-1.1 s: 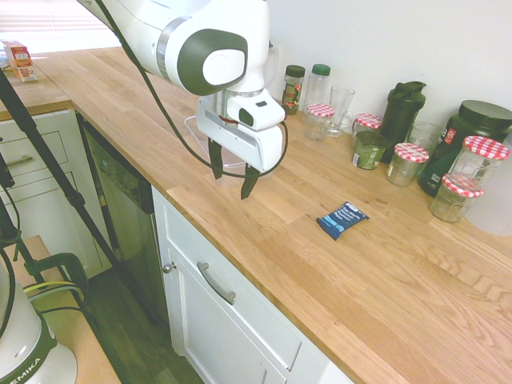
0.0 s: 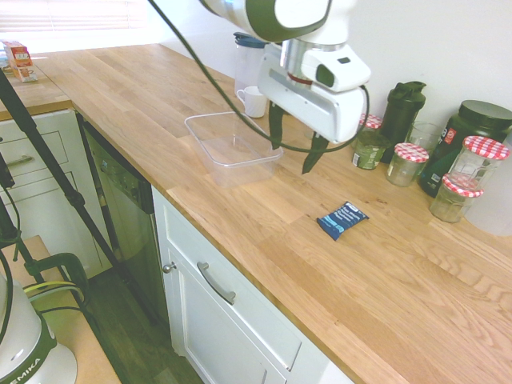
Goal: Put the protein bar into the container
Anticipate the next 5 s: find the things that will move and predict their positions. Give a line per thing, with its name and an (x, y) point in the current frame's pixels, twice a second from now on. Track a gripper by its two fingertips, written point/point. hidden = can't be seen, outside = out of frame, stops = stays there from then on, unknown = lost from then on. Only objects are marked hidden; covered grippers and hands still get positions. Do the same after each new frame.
blue protein bar: (342, 220) (342, 220) (342, 220) (342, 220) (342, 220) (342, 220) (341, 220) (337, 215) (310, 185) (273, 143) (242, 129)
gripper: (310, 170)/(282, 148) (353, 199)/(324, 174) (363, 213)/(335, 190) (367, 223)/(339, 202) (366, 226)/(338, 206) (367, 226)/(339, 206) (360, 221)/(342, 208) (355, 217)/(342, 208) (340, 184)/(327, 176) (290, 138)/(278, 132) (252, 125)/(241, 121)

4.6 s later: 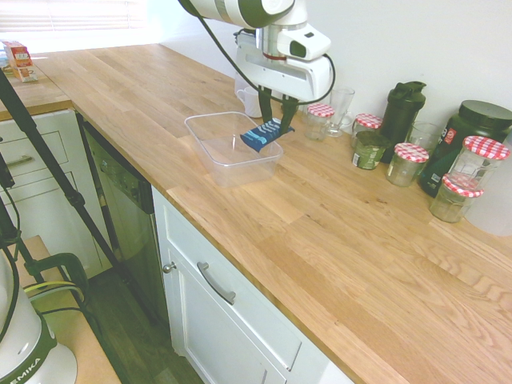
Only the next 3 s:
blue protein bar: (266, 134) (236, 128) (222, 127) (224, 132) (227, 135) (229, 142) (230, 147)
gripper: (282, 130)/(270, 125) (246, 123)/(236, 119) (235, 122)/(225, 119) (237, 129)/(228, 126) (241, 131)/(233, 128) (243, 132)/(234, 129) (248, 129)/(234, 124)

